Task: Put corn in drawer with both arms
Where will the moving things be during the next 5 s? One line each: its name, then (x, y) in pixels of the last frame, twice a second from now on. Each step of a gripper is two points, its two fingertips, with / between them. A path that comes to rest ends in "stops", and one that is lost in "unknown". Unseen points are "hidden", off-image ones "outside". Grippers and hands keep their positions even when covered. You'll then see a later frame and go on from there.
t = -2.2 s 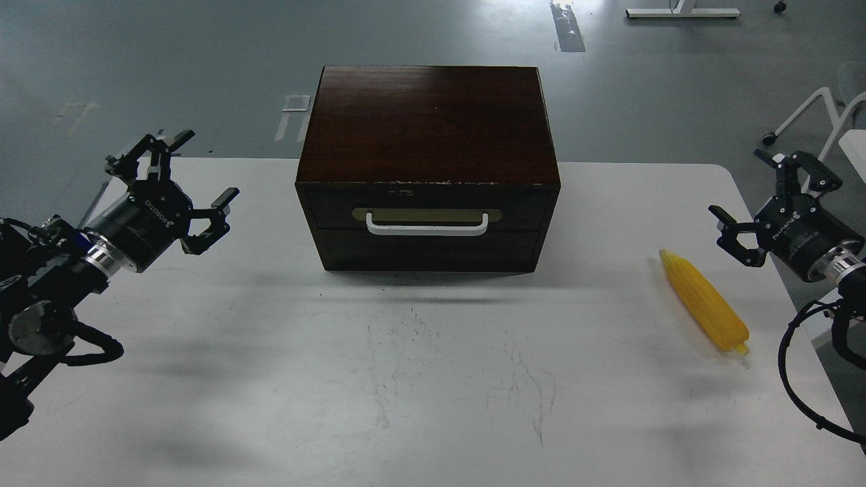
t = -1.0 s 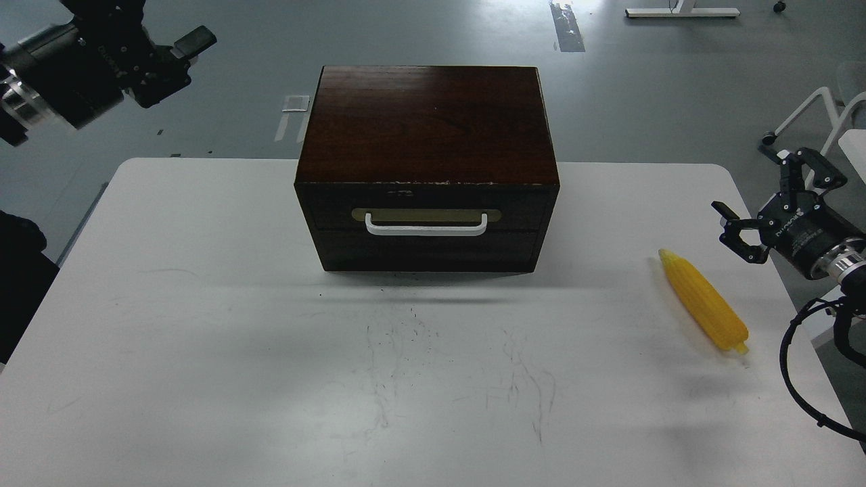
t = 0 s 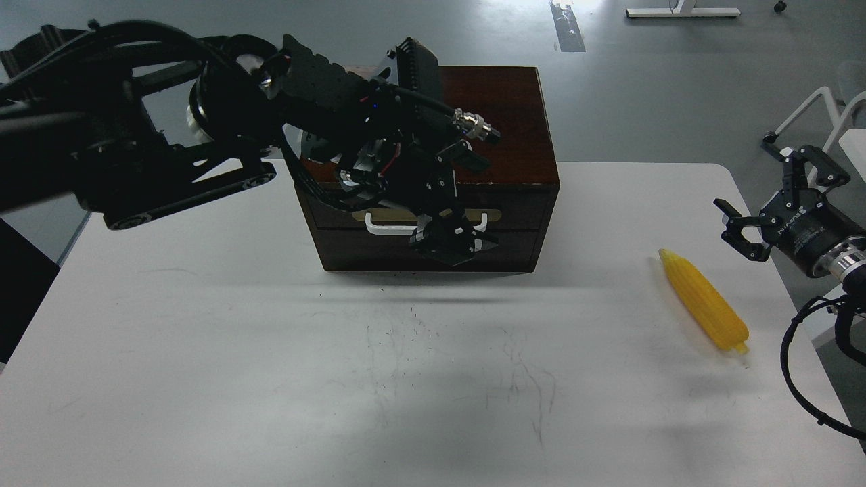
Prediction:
dark wooden drawer with white handle: (426, 212) (426, 212) (426, 212) (426, 212) (426, 212) (426, 212) (426, 213) (427, 219) (428, 229) (428, 242) (428, 242)
robot's left gripper: (493, 233)/(481, 163) (440, 262)/(439, 198) (431, 267)/(431, 205) (432, 275)/(432, 215) (432, 275)/(432, 214) (427, 277)/(427, 217) (428, 287)/(429, 227) (431, 312)/(436, 250) (425, 336)/(434, 272) (425, 349)/(437, 284) (429, 320)/(439, 253)

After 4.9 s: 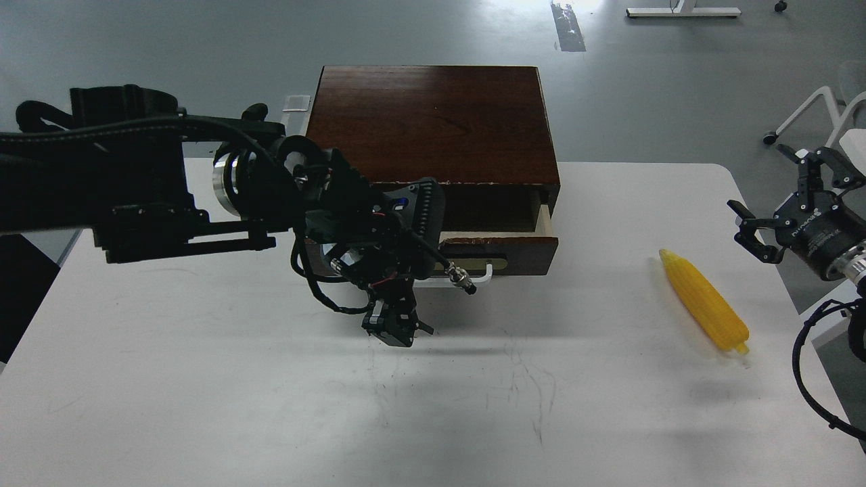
yellow corn cob: (705, 302) (705, 302) (705, 302) (705, 302) (705, 302) (705, 302) (705, 302) (705, 302) (705, 302) (698, 297) (674, 261)
robot's left gripper: (424, 325)/(435, 259) (517, 274)/(504, 200) (444, 40)/(423, 79) (270, 11)/(296, 75) (247, 40)/(281, 99) stops
robot's right gripper: (784, 150)/(736, 200) (786, 154)/(739, 204) (792, 158)/(744, 208) (828, 148)/(785, 203) (798, 145)/(802, 196) (754, 207)/(803, 217) (721, 279)/(768, 267) (697, 305)/(742, 289) (692, 308)/(731, 297) (691, 315)/(711, 309) (686, 286)/(686, 286)

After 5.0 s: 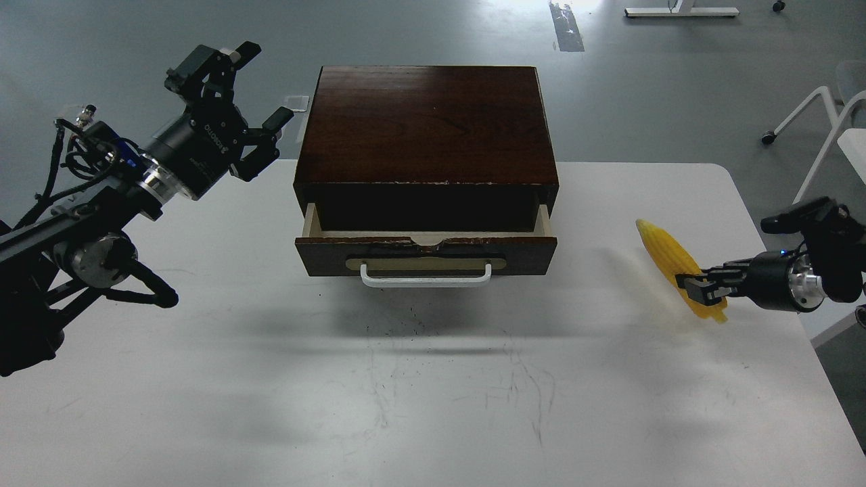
yellow corn cob: (682, 271) (598, 171) (520, 149) (458, 187) (450, 202) (452, 202) (458, 209) (468, 222) stops
robot's left gripper: (249, 39)/(283, 99) (246, 38)/(281, 99) (244, 36)/(279, 97) (239, 34)/(274, 95) (229, 29)/(265, 91) (229, 29)/(265, 91) (229, 28)/(265, 91) (230, 27)/(267, 89) (231, 29)/(267, 92) (236, 33)/(271, 94) (245, 44)/(281, 104)
robot's right gripper: (689, 299)/(689, 299) (611, 191)/(611, 191) (542, 157)/(542, 157) (484, 199)/(484, 199) (481, 216)/(481, 216) (480, 228)/(486, 198) (482, 232)/(491, 186) (471, 216)/(485, 159) (521, 3)/(552, 25) outside/(644, 11) (685, 61)/(646, 115)

